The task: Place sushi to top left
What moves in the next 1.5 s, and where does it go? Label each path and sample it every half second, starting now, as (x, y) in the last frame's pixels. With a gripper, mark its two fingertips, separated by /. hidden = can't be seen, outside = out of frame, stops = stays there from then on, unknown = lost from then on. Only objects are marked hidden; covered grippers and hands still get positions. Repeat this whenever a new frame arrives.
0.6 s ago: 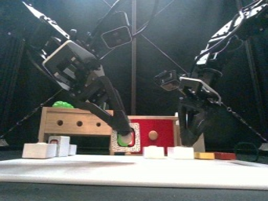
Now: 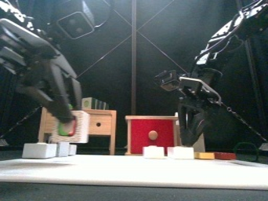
sushi roll block: (70, 127) (51, 136) (32, 145) (28, 146)
left gripper: (68, 122)/(78, 118) (48, 131)/(59, 127) (28, 141)/(41, 136) (25, 139)/(42, 136)

